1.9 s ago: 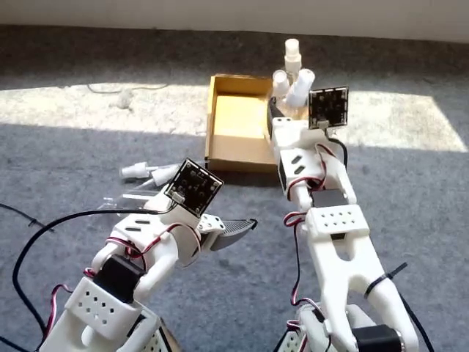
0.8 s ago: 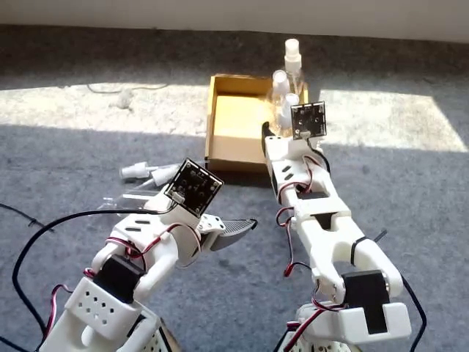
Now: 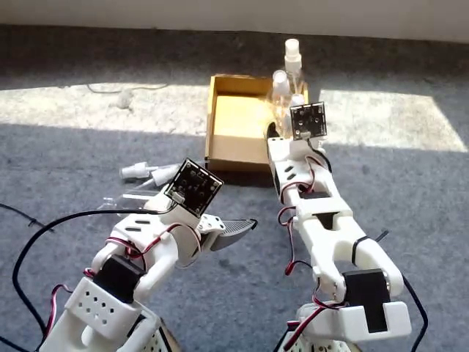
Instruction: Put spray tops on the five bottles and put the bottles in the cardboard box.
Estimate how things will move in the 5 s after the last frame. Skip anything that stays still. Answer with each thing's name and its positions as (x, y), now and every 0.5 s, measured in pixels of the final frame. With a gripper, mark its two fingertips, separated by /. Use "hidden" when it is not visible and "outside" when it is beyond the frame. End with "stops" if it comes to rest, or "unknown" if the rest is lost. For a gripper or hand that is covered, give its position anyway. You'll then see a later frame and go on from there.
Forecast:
clear plastic bottle: hidden hidden hidden hidden (157, 238) (157, 238) (182, 235) (281, 222) (374, 216) hidden hidden
clear plastic bottle: (144, 207) (144, 207) (144, 207) (144, 207) (144, 207) (144, 207) (145, 203) (149, 211) (151, 222) stops
left gripper: (204, 173)/(256, 221) (204, 173)/(256, 221) (201, 171)/(254, 219) (161, 163)/(217, 203) (10, 138)/(78, 149) outside outside outside (0, 172)/(40, 175) stops
right gripper: (273, 123)/(306, 121) (277, 122)/(317, 121) (285, 98)/(326, 98) (276, 96)/(318, 93) (202, 187)/(238, 162) (162, 246)/(176, 214) (173, 244)/(188, 219) (267, 228)/(294, 214) (358, 225)/(389, 219) (381, 224)/(413, 223) (384, 214)/(416, 218)

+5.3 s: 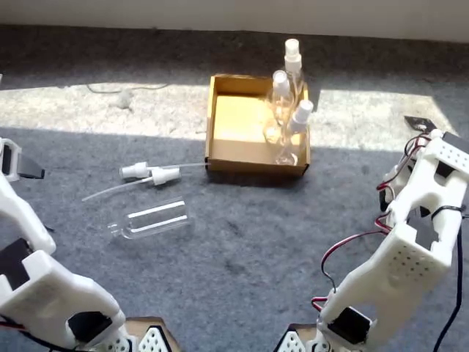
clear plastic bottle: hidden hidden hidden hidden hidden hidden hidden (273, 180) (241, 193) (232, 205) (233, 208)
white spray top with tube: (149, 169) (149, 169) (149, 169) (149, 169) (149, 169) (138, 154) (108, 116) (63, 72) (147, 109) (213, 118) (245, 125)
white spray top with tube: (147, 180) (147, 180) (147, 180) (147, 180) (147, 180) (148, 185) (151, 194) (152, 196) (152, 196) hidden hidden
left gripper: (0, 171)/(44, 174) (0, 169)/(49, 172) (57, 153)/(110, 160) (101, 136)/(158, 135) (125, 172)/(154, 151) (118, 156)/(139, 140) (88, 101)/(106, 87) (33, 35)/(54, 27) (132, 62)/(158, 61) (209, 78)/(234, 84) (243, 89)/(267, 98)
right gripper: (385, 205)/(418, 213) (384, 205)/(418, 213) (367, 187)/(401, 192) (349, 192)/(380, 189) (334, 201)/(364, 190) (321, 202)/(350, 188) (306, 197)/(336, 183) (264, 180)/(293, 167) (220, 191)/(249, 170) (210, 203)/(238, 179) (213, 210)/(239, 184)

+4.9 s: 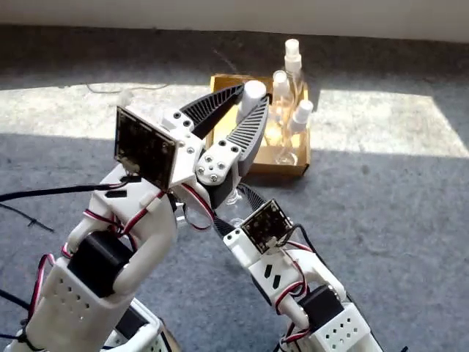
clear plastic bottle: (233, 208) (233, 208) (233, 208) (233, 208) (233, 208) (233, 208) (243, 204) (247, 201) (247, 201) (245, 202) (244, 198)
white spray top with tube: (245, 123) (243, 132) (244, 133) (246, 133) (243, 121) (251, 137) (249, 159) (247, 172) (248, 181) (247, 187) (246, 180)
left gripper: (244, 86)/(268, 95) (240, 100)/(261, 107) (242, 100)/(264, 108) (244, 100)/(266, 108) (239, 83)/(264, 92) (251, 104)/(274, 112) (246, 129)/(267, 138) (236, 140)/(260, 150) (227, 141)/(257, 155) (221, 142)/(255, 158) (224, 133)/(259, 151)
right gripper: (213, 210)/(239, 184) (213, 210)/(239, 184) (213, 210)/(239, 184) (213, 210)/(239, 184) (213, 210)/(239, 184) (213, 210)/(239, 184) (224, 204)/(251, 181) (228, 202)/(257, 179) (226, 202)/(256, 179) stops

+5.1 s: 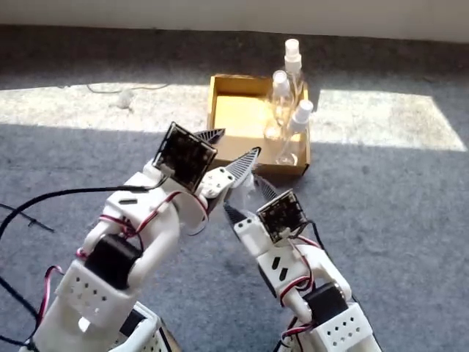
clear plastic bottle: (244, 197) (247, 155) (231, 166) (228, 145) (237, 104) (233, 102) (236, 104) (243, 107) (240, 108) (236, 107) (233, 108)
white spray top with tube: (246, 178) (258, 126) (242, 142) (238, 123) (243, 74) (235, 64) (239, 64) (246, 69) (243, 73) (240, 72) hidden
left gripper: (224, 131)/(259, 149) (158, 161)/(215, 186) (166, 168)/(220, 195) (169, 169)/(222, 198) (163, 164)/(218, 193) (138, 161)/(198, 184) (107, 157)/(173, 170) stops
right gripper: (224, 201)/(256, 176) (232, 135)/(272, 123) (215, 150)/(252, 134) (213, 130)/(247, 115) (221, 81)/(255, 73) (216, 75)/(250, 69) (218, 77)/(253, 70) (226, 82)/(260, 75) (224, 85)/(258, 78) (219, 84)/(255, 76) (215, 86)/(254, 75)

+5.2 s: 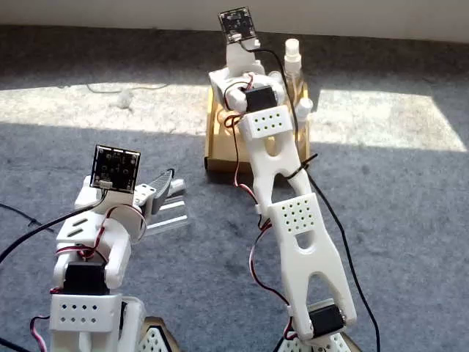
clear plastic bottle: (150, 220) (150, 220) (150, 220) (150, 220) (150, 220) (150, 220) (150, 220) hidden (142, 226) hidden (145, 230)
left gripper: (107, 157)/(173, 170) (110, 157)/(176, 171) (111, 157)/(177, 171) (111, 157)/(177, 171) (97, 155)/(163, 167) outside outside outside outside outside outside
right gripper: (214, 87)/(254, 75) (203, 88)/(256, 75) (197, 63)/(256, 51) (193, 29)/(256, 18) (207, 50)/(280, 34) (220, 82)/(289, 61) (167, 194)/(196, 158) (139, 246)/(156, 203) (129, 242)/(145, 202) (143, 261)/(152, 217) (128, 246)/(143, 205)

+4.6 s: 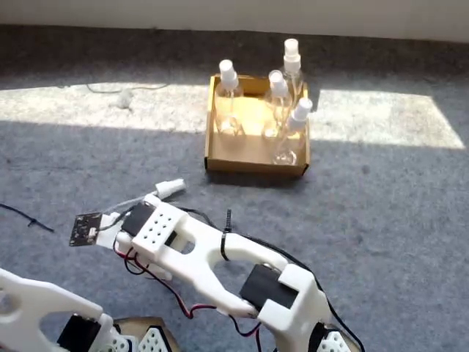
clear plastic bottle: hidden (145, 230) (149, 232) (239, 205) (344, 180) hidden hidden hidden hidden hidden hidden
right gripper: (143, 263)/(152, 220) (123, 241)/(139, 199) (139, 246)/(147, 216) (220, 209)/(244, 188) (322, 187)/(358, 179) (364, 220)/(397, 217) (374, 241)/(406, 239) (371, 232)/(402, 232) (369, 226)/(401, 226) (366, 228)/(397, 228) (360, 221)/(391, 221)

